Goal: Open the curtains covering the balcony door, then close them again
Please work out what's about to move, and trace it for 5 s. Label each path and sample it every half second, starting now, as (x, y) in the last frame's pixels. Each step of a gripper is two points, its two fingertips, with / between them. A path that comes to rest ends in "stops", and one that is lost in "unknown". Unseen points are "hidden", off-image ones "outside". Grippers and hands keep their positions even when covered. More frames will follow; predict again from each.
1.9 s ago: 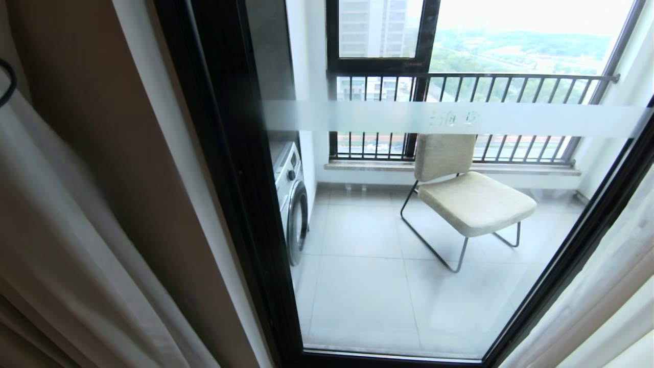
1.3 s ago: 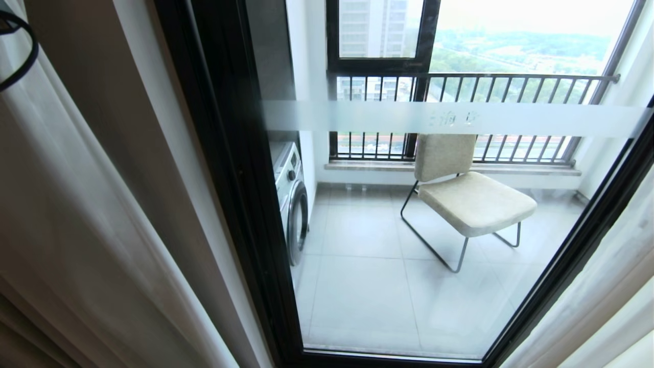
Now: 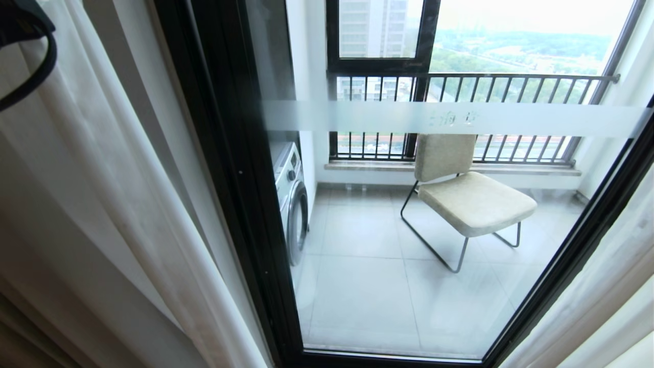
white sheer curtain: (102, 199) (97, 199) (92, 200) (92, 203) (92, 207) (92, 208) (94, 204) stops
brown blackout curtain: (43, 325) (36, 331) (30, 336) (24, 342) (19, 348) (13, 353) (10, 356) (10, 356) (14, 355) (11, 358) hidden

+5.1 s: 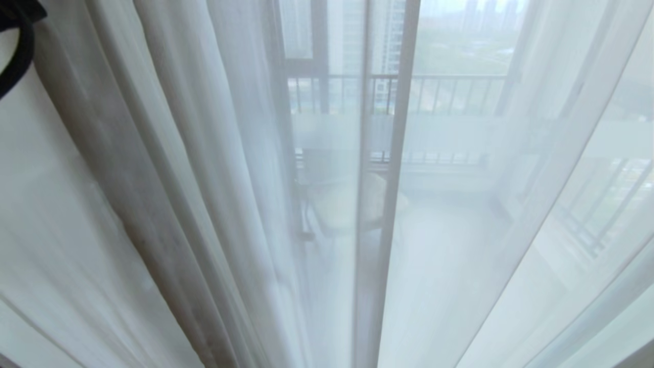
white sheer curtain: (97, 204) (98, 204) (107, 199) (136, 189) (179, 189) (230, 215) (212, 214) (177, 207) (143, 200) (118, 207) (94, 215)

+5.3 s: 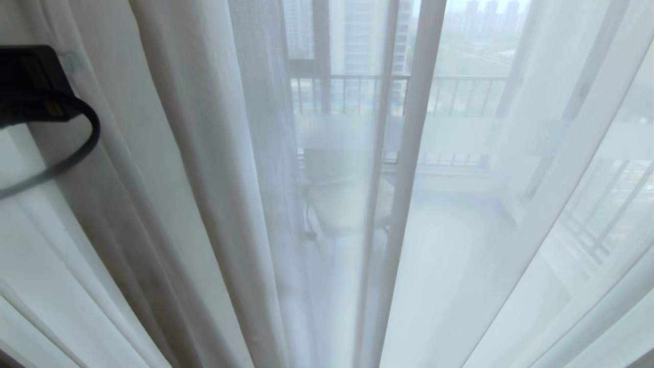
left gripper: (78, 57)/(82, 82) (54, 53)/(57, 70) (40, 51)/(42, 63) outside outside outside outside outside outside outside outside

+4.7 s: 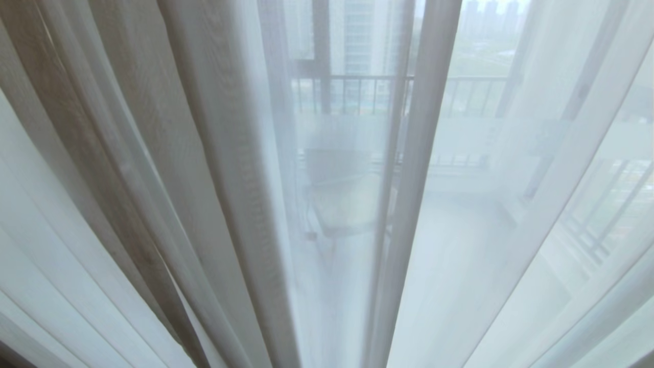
white sheer curtain: (77, 220) (77, 220) (77, 220) (77, 220) (78, 219) (94, 210) (126, 197) (161, 191) (196, 184) (232, 181) (271, 179)
brown blackout curtain: (9, 360) (9, 360) (9, 360) (9, 360) (9, 360) (11, 358) (13, 355) (16, 352) (19, 349) stops

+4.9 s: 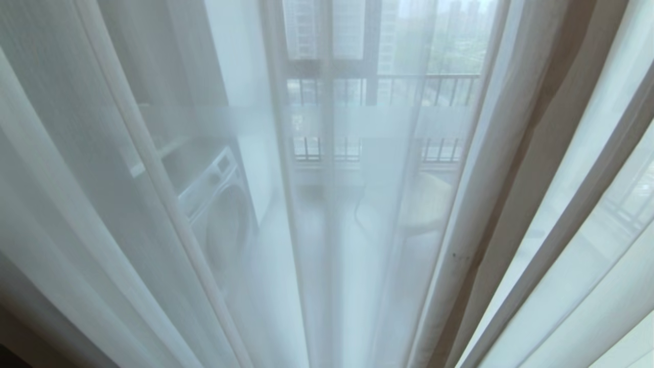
white sheer curtain: (261, 179) (297, 179) (321, 179) (339, 182) (360, 182) stops
brown blackout curtain: (22, 346) (20, 349) (23, 343) (31, 334) (38, 328) stops

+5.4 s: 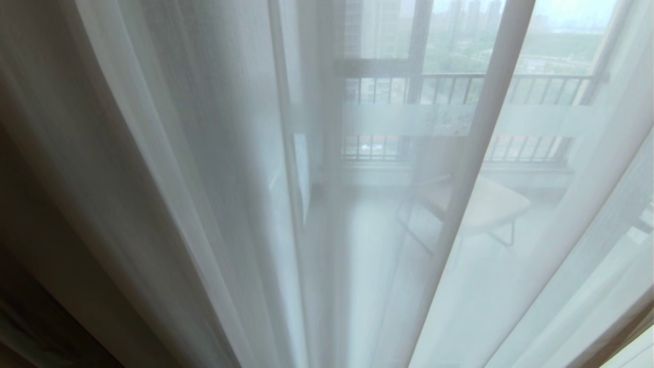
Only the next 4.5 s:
brown blackout curtain: (39, 327) (38, 328) (37, 329) (36, 330) (35, 331) (35, 331) (35, 331) (36, 329) (43, 318) (57, 290)

